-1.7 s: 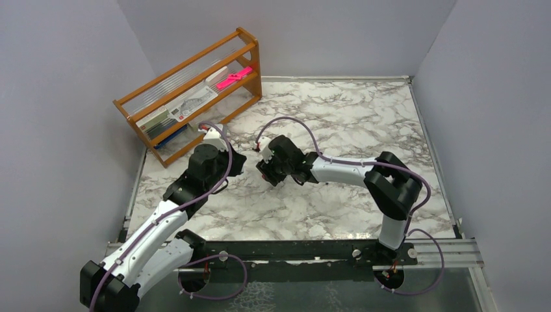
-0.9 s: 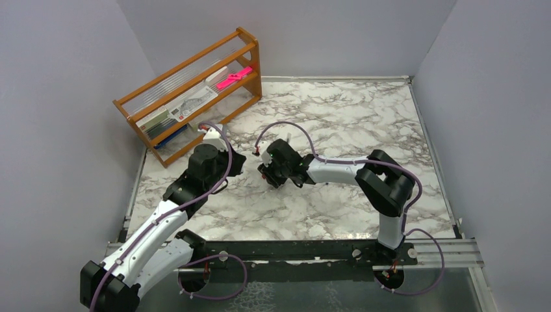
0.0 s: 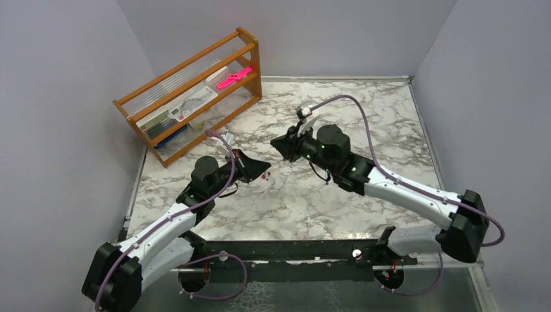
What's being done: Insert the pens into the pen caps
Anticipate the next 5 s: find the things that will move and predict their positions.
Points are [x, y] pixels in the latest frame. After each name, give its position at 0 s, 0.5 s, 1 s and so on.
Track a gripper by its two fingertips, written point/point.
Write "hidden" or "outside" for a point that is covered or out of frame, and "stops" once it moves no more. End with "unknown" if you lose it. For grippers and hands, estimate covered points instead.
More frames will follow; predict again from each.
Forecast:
white pen with blue tip: [266, 169] [276, 166] [283, 165] stops
robot's left gripper: [270, 164]/[270, 164] [287, 163]/[287, 163] [290, 161]/[290, 161] stops
robot's right gripper: [272, 141]/[275, 139] [279, 136]/[281, 134] [282, 132]/[284, 131] [281, 134]/[283, 133] [278, 136]/[280, 134] [278, 136]/[280, 134] [278, 138]/[280, 136] [278, 138]/[280, 136] [280, 140]/[282, 138] stops

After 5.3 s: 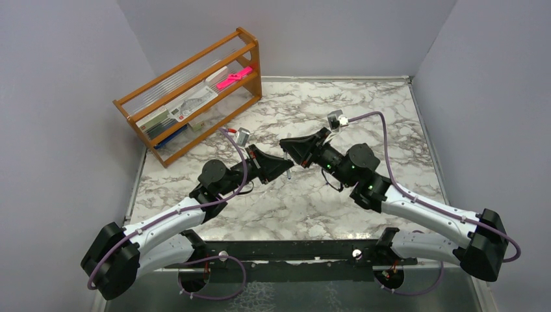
white pen with blue tip: [288, 165] [288, 166] [288, 165] [288, 164] [289, 159] [289, 155] [279, 154] hidden hidden [280, 149] [280, 149]
robot's left gripper: [292, 160]/[292, 160] [293, 161]/[293, 161] [293, 160]/[293, 160] [293, 157]/[293, 157] [295, 150]/[296, 150] [295, 149]/[296, 149] [286, 150]/[287, 151] [275, 148]/[276, 148] [281, 143]/[282, 143] [279, 148]/[283, 148] [280, 149]/[284, 149]
robot's right gripper: [281, 142]/[283, 141] [284, 147]/[285, 145] [284, 146]/[285, 145] [287, 146]/[288, 144] [289, 139]/[290, 138] [289, 136]/[291, 135] [281, 155]/[289, 148] [298, 164]/[307, 159] [302, 170]/[313, 167] [310, 172]/[325, 171] [322, 167]/[329, 166]

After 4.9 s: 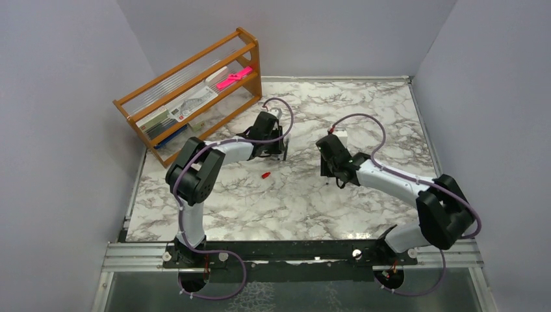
white pen with red tip: [326, 174] [326, 174] [326, 174] [320, 175] [317, 153] [319, 147] [323, 145] [325, 146] [325, 146] [325, 148] [325, 153]
robot's left gripper: [280, 148]/[284, 149] [278, 142]/[282, 142] [277, 148]/[281, 148] [285, 150]/[288, 150] [307, 148]/[312, 154] [323, 157]/[326, 165] [317, 155]/[321, 168] [314, 146]/[324, 161] [321, 149]/[327, 158] [326, 152]/[326, 153] [329, 159]/[329, 159]
robot's right gripper: [325, 168]/[333, 168] [317, 170]/[327, 169] [316, 172]/[327, 171] [318, 171]/[320, 171] [314, 140]/[316, 141] [319, 137]/[320, 137] [325, 136]/[325, 136] [330, 137]/[331, 136] [325, 138]/[326, 138] stops

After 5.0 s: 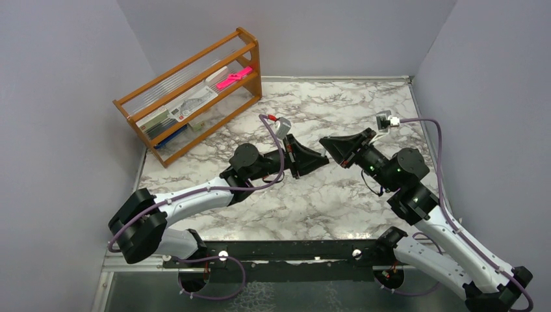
white pen with red tip: [325, 153] [325, 155] [281, 141] [264, 148] [247, 155] [242, 155] [240, 155] stops
robot's left gripper: [329, 159]/[329, 159] [328, 157]/[329, 159] [293, 144]/[293, 144] [253, 151]/[254, 151] [249, 156]/[250, 156] [247, 157]/[248, 157] [246, 157]/[246, 157] stops
robot's right gripper: [321, 139]/[323, 138] [319, 142]/[320, 141] [316, 143]/[327, 140] [291, 176]/[292, 175] [270, 182]/[271, 182] [262, 176]/[263, 176] [258, 170]/[262, 167] stops

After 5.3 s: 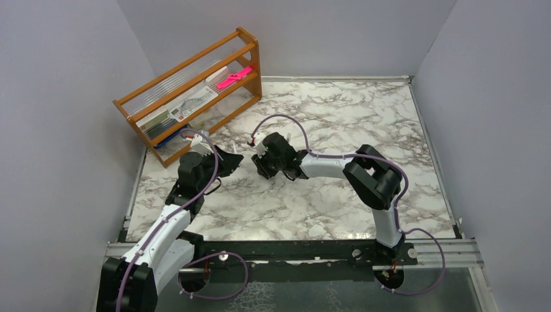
white pen with red tip: [236, 153] [238, 155] [241, 159] [241, 159] [241, 159] [261, 168] [281, 172] [293, 165] stops
red pen cap: hidden [261, 168] [262, 165] hidden hidden hidden [283, 147] [293, 144] stops
robot's left gripper: [241, 156]/[242, 156] [244, 157]/[244, 157] [246, 160]/[247, 159] [246, 161]/[247, 160] [247, 161]/[247, 161] [257, 165]/[257, 165] [287, 179]/[287, 179] [301, 166]/[301, 166] stops
robot's right gripper: [258, 173]/[262, 168] [262, 172]/[264, 171] [272, 171]/[274, 170] [275, 175]/[285, 172] [275, 172]/[282, 170] [279, 171]/[281, 170] [284, 137]/[285, 137] [294, 136]/[295, 136] stops

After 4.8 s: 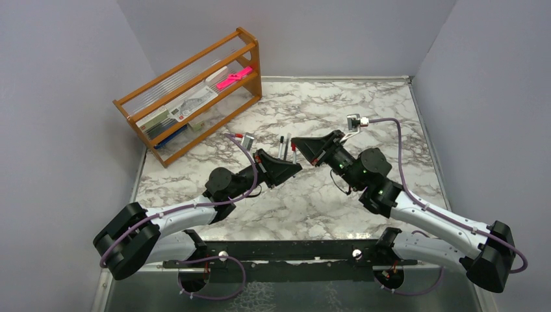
white pen with red tip: [294, 164] [294, 164] [294, 164] [294, 164] [294, 164] [295, 163] [298, 162] [305, 159] [308, 158] [312, 155] [316, 151]
red pen cap: [294, 147] [296, 142] [296, 140] [295, 141] [295, 143] [295, 144] [298, 144] [305, 142] [311, 141] [316, 138] [322, 134]
robot's left gripper: [301, 165]/[302, 165] [302, 165]/[302, 165] [302, 165]/[302, 166] [302, 165]/[302, 166] [302, 165]/[302, 166] [302, 165]/[302, 166] [304, 163]/[304, 163] [310, 159]/[311, 159] [314, 158]/[314, 158] [317, 154]/[317, 154] [323, 148]/[323, 149]
robot's right gripper: [295, 137]/[295, 137] [297, 134]/[298, 134] [297, 133]/[298, 132] [297, 133]/[297, 133] [296, 135]/[297, 135] [295, 136]/[295, 136] [297, 138]/[298, 138] [304, 136]/[305, 135] [309, 137]/[310, 137] [314, 136]/[315, 136] [319, 131]/[320, 131]

